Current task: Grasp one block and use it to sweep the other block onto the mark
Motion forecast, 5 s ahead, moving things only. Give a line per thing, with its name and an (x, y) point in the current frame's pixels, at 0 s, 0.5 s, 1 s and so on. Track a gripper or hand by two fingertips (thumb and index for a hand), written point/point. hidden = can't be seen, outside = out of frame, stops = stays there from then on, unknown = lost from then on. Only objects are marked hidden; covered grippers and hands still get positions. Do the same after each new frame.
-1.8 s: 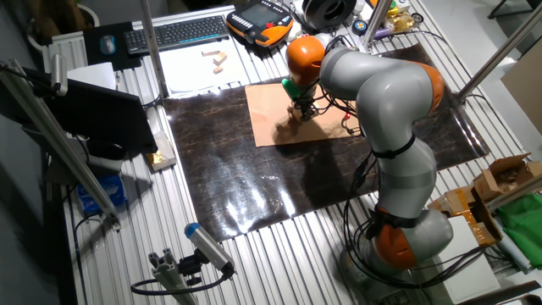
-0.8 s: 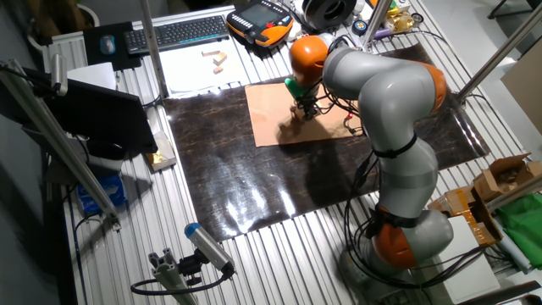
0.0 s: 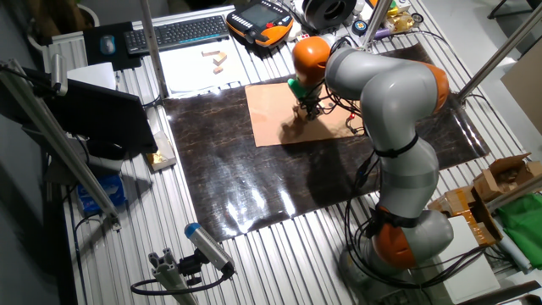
large wooden block: (311, 107) (312, 106) (314, 106) (315, 106) (317, 106) (319, 105) (320, 105) (322, 105) stops
small wooden block: (312, 117) (313, 117) (315, 116) (316, 116) (318, 115) (319, 115) (321, 114) (323, 114) stops
gripper: (301, 107)/(307, 116) (302, 106)/(309, 116) (304, 106)/(311, 116) (306, 105)/(312, 115) (307, 105)/(314, 115) (308, 104)/(315, 114) (310, 104)/(316, 114) (312, 104)/(318, 113) stops

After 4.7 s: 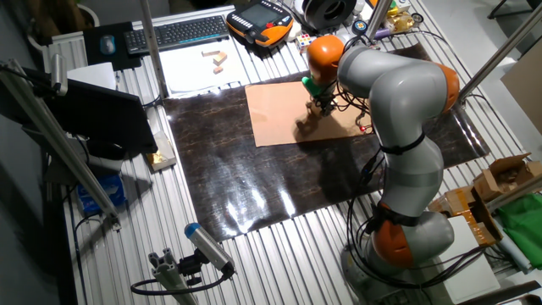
small wooden block: (325, 114) (326, 113) (327, 113) (327, 113) (327, 113) (327, 113) (325, 108) (317, 103) (308, 99) stops
gripper: (314, 103)/(321, 112) (315, 102)/(321, 111) (315, 102)/(322, 111) (315, 101)/(322, 111) (315, 101)/(322, 111) (314, 98)/(323, 112) (312, 94)/(323, 110) (306, 89)/(317, 104) (298, 91)/(306, 100) (292, 102)/(293, 103) (293, 104)/(293, 104)

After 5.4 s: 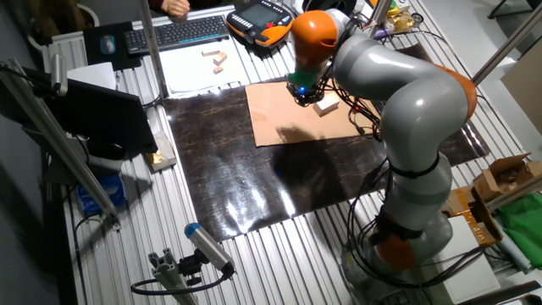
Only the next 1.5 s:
human hand: (187, 4)/(188, 10) (182, 9)/(182, 17) (201, 11)/(204, 20) (199, 14)/(203, 24)

